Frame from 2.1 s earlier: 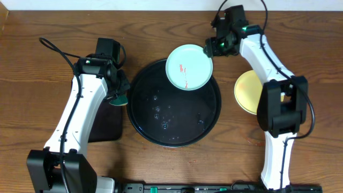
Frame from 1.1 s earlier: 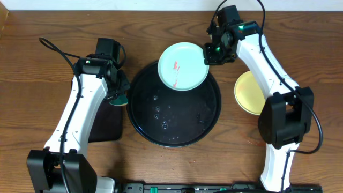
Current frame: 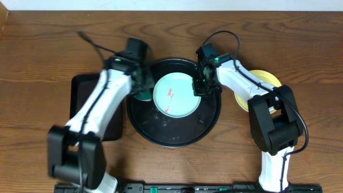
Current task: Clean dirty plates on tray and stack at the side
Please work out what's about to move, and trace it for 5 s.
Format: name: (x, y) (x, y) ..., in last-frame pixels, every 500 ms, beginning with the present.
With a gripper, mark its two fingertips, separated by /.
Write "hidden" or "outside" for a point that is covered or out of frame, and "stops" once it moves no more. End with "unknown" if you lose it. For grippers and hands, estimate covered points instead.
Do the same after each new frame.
green and yellow sponge: (143, 93) (163, 98) (167, 99) (170, 91) (165, 95) (169, 103) (163, 94) (167, 105) (167, 98) (150, 91) (135, 85)
robot's left gripper: (142, 86)/(144, 85) (164, 92)/(166, 92) (175, 101)/(176, 101) (169, 80)/(171, 80) (162, 92)/(164, 92) (177, 96)/(179, 97) (161, 84)/(162, 84) (167, 105)/(169, 105) (176, 92)/(177, 92) (144, 85)/(146, 86) (134, 79)/(136, 79)

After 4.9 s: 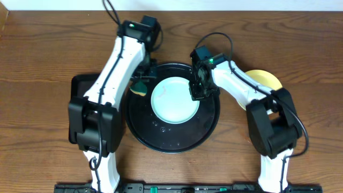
mint green plate: (175, 100) (179, 88) (177, 72) (181, 71) (179, 85) (212, 78) (245, 77) (253, 87) (259, 89) (259, 91) (259, 92)
green and yellow sponge: (140, 86) (115, 80) (83, 77) (81, 77) (81, 79) (89, 99) (96, 109) stops
robot's left gripper: (139, 80)/(141, 80) (112, 75)/(114, 74) (79, 69)/(81, 68) (77, 70)/(79, 69) (78, 72)/(80, 71) (86, 94)/(88, 94) (96, 105)/(98, 105) (94, 105)/(96, 105) (94, 105)/(96, 105) (88, 108)/(101, 103) (81, 107)/(100, 100)
robot's right gripper: (199, 98)/(199, 98) (202, 79)/(202, 79) (196, 74)/(196, 74) (197, 70)/(197, 70) (199, 76)/(199, 76) (236, 77)/(236, 77) (273, 83)/(273, 83) (279, 95)/(279, 95) (282, 99)/(284, 101) (276, 97)/(289, 105) (278, 80)/(304, 90)

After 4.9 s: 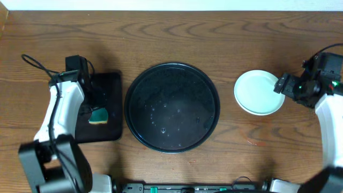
robot's left gripper: (84, 110)/(103, 103) (74, 102)/(94, 94) (74, 102)/(94, 94) (74, 102)/(94, 94) (74, 102)/(94, 94) (74, 103)/(94, 94) (74, 103)/(94, 94) (63, 98)/(90, 85) (84, 102)/(112, 98) (90, 111)/(116, 109) (89, 111)/(116, 109)
robot's right gripper: (277, 83)/(300, 94) (294, 75)/(328, 86) (293, 91)/(326, 103) (278, 78)/(313, 79) (253, 108)/(282, 107) stops

